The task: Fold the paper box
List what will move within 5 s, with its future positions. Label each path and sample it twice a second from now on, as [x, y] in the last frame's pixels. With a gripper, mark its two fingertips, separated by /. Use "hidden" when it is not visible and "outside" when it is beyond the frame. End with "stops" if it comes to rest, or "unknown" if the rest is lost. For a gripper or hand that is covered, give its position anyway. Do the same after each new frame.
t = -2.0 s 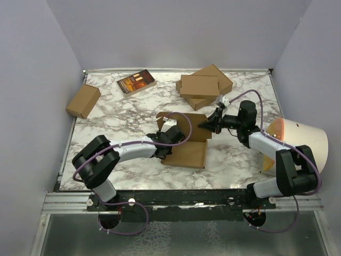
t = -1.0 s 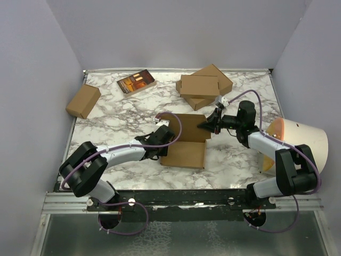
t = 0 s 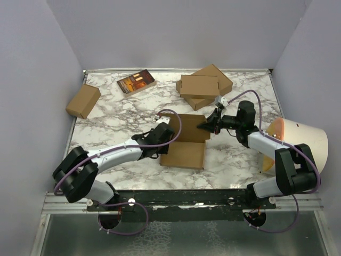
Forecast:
robot's left gripper: [159, 146]/[166, 148] [149, 132]/[162, 133] [141, 120]/[151, 121] [141, 119]/[150, 121] [139, 126]/[148, 126] [134, 121]/[144, 120] [121, 119]/[134, 119] [120, 120]/[133, 120] stops
robot's right gripper: [197, 125]/[198, 125] [197, 125]/[197, 124] [196, 124]/[197, 123] [199, 124]/[201, 114] [209, 118]/[213, 107] [218, 110]/[227, 102] [222, 120]/[232, 114] [224, 123]/[229, 120] [224, 117]/[227, 114] [190, 145]/[189, 141] [181, 156]/[180, 148]

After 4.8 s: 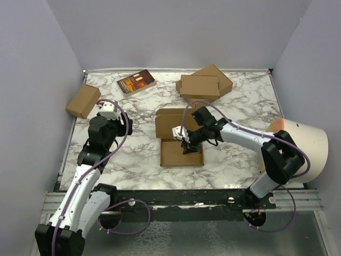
small orange cube: hidden hidden [184, 153] [182, 149] [181, 145] [180, 142] [180, 142] [180, 142] [180, 142] [182, 142] [184, 142]
robot's left gripper: [118, 119]/[131, 120] [117, 120]/[130, 120] [117, 120]/[130, 120] [117, 120]/[130, 120] [117, 120]/[130, 120] [117, 119]/[130, 119] [120, 119]/[132, 119] [132, 128]/[138, 127] [144, 122]/[148, 121] [158, 123]/[160, 124] [148, 120]/[156, 121]
robot's right gripper: [183, 152]/[181, 147] [182, 154]/[181, 141] [186, 146]/[186, 144] [183, 158]/[183, 157] [183, 152]/[183, 151] [181, 147]/[181, 146] [184, 144]/[183, 142] [204, 122]/[207, 113] [206, 121]/[209, 117] [204, 120]/[204, 120] [205, 119]/[205, 119]

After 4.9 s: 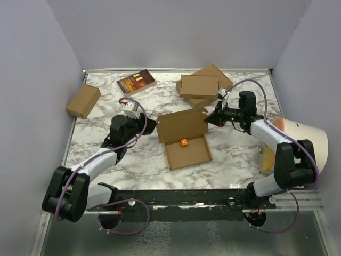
brown cardboard box with hinged lid: [185, 138] [185, 137] [184, 137] [184, 137] [180, 134] [175, 123] [175, 122] [176, 125] [177, 130] [176, 132] [175, 134]
small orange cube: [184, 142] [183, 141] [183, 141] [183, 141] [179, 138] [172, 128] [173, 127] [175, 128] stops
robot's left gripper: [151, 120]/[157, 121] [148, 124]/[158, 125] [158, 125]/[162, 126] [158, 123]/[161, 124] [159, 123]/[159, 123] [153, 109]/[153, 109] [154, 112]/[154, 112] [156, 116]/[156, 116] [157, 122]/[157, 122] [157, 127]/[157, 127] [156, 130]/[156, 130]
robot's right gripper: [205, 119]/[205, 119] [205, 119]/[205, 118] [205, 118]/[205, 118] [205, 118]/[205, 118] [202, 118]/[202, 118] [194, 107]/[195, 107] [192, 106]/[193, 105] [194, 113]/[195, 112] [195, 118]/[196, 117] [194, 121]/[195, 120] [192, 125]/[194, 124]

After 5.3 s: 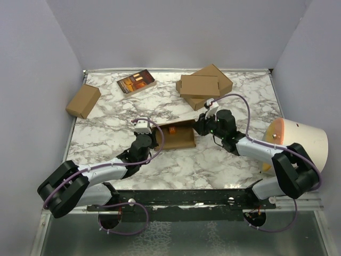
robot's left gripper: [155, 131]/[155, 131] [154, 130]/[154, 130] [155, 133]/[155, 133] [155, 135]/[155, 135] [156, 135]/[156, 135] [156, 136]/[156, 136] [156, 135]/[156, 135] [157, 135]/[157, 135] [156, 139]/[161, 140] [161, 143]/[167, 146] [163, 128]/[165, 128]
robot's right gripper: [191, 125]/[192, 124] [189, 122]/[190, 122] [190, 133]/[191, 132] [192, 135]/[197, 130] [202, 144]/[205, 137] [203, 148]/[202, 128] [184, 143]/[183, 132] [183, 134]/[183, 131] [183, 134]/[184, 132] [184, 134]/[184, 133] [184, 140]/[184, 138]

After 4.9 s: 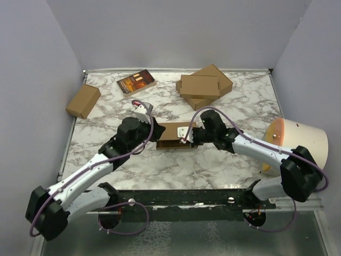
robot's left gripper: [163, 127]/[165, 127] [166, 136]/[167, 137] [166, 136]/[167, 136] [166, 136]/[167, 137] [160, 132]/[162, 133] [165, 142]/[167, 142] [165, 141]/[167, 141] [174, 140]/[176, 141] [175, 141]/[176, 142] [170, 134]/[174, 134] [148, 137]/[161, 137]
robot's right gripper: [184, 139]/[184, 137] [185, 147]/[185, 143] [188, 145]/[187, 137] [185, 141]/[185, 139] [185, 142]/[186, 141] [186, 142]/[186, 140] [188, 140]/[189, 137] [188, 139]/[189, 137] [187, 140]/[188, 137] [188, 137]/[189, 134] [196, 129]/[200, 126]

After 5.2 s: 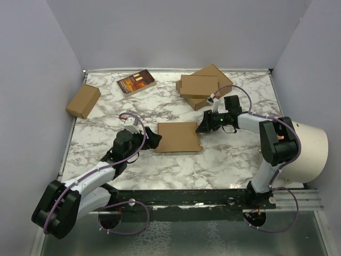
brown cardboard box with hinged lid: [178, 138] [179, 137] [180, 135] [181, 134] [180, 134] [180, 134] [175, 130] [170, 125] [168, 124] stops
robot's left gripper: [148, 136]/[161, 136] [149, 136]/[161, 135] [152, 139]/[162, 136] [156, 136]/[165, 132] [162, 136]/[165, 133] [162, 134]/[164, 132] [156, 130]/[158, 128] [151, 127]/[153, 124] [151, 127]/[153, 123] stops
robot's right gripper: [197, 130]/[201, 129] [199, 132]/[200, 133] [201, 133]/[201, 133] [201, 133]/[202, 133] [201, 133]/[202, 133] [201, 133]/[203, 134] [206, 122]/[207, 117] [181, 141]/[177, 119] [171, 140]/[172, 121] [169, 134]/[170, 122] [169, 132]/[170, 126]

